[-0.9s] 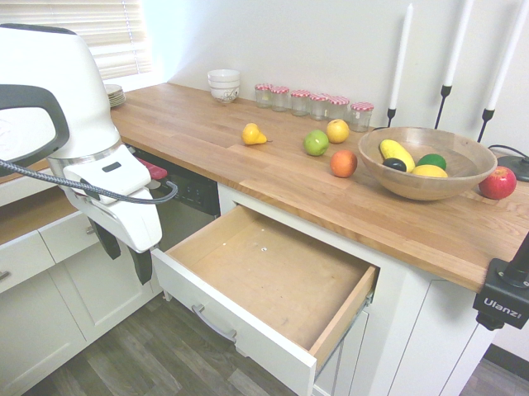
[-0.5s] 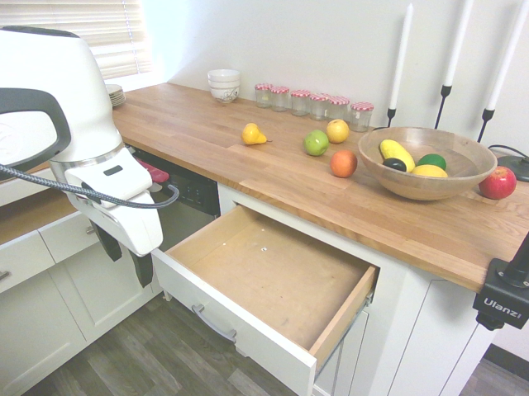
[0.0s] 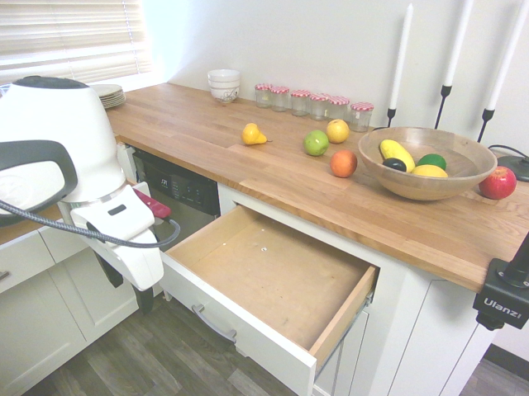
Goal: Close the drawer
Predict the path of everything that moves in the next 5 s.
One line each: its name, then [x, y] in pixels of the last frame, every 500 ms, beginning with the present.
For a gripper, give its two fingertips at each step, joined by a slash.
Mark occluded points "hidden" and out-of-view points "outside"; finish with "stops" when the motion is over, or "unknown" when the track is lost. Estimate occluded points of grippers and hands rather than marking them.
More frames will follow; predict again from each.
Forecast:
white wooden drawer with metal handle: [264, 293] [264, 293] [264, 293] [264, 293] [264, 293] [264, 293] [264, 293] [264, 293] [267, 291] [279, 282] [288, 271]
robot gripper: [117, 287]/[146, 314] [139, 326]/[167, 354] [160, 361]/[187, 390] [169, 362]/[196, 390] [177, 357]/[202, 382] [183, 358]/[200, 374] [189, 362]/[195, 367] [197, 354]/[200, 356] [204, 339]/[207, 342] [222, 317]/[226, 319] [240, 294]/[243, 296]

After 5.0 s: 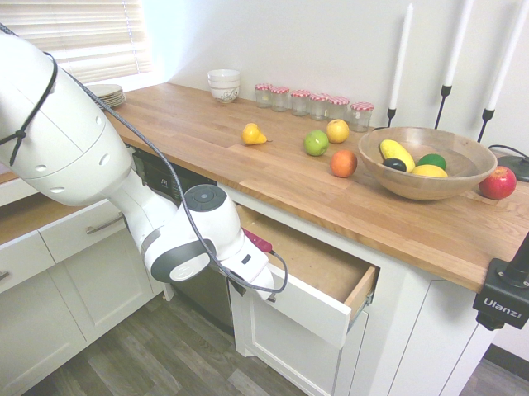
white wooden drawer with metal handle: [288, 271] [294, 265] [299, 259] [301, 255] [302, 255] stops
robot gripper: [240, 294]/[243, 296] [250, 281]/[254, 283] [259, 269]/[262, 270] [264, 260]/[266, 261] [264, 258]/[267, 259] [270, 244]/[273, 246] [260, 263]/[262, 265] [243, 284]/[246, 286] [224, 301]/[228, 303] [210, 311]/[214, 314] [204, 314]/[208, 318]

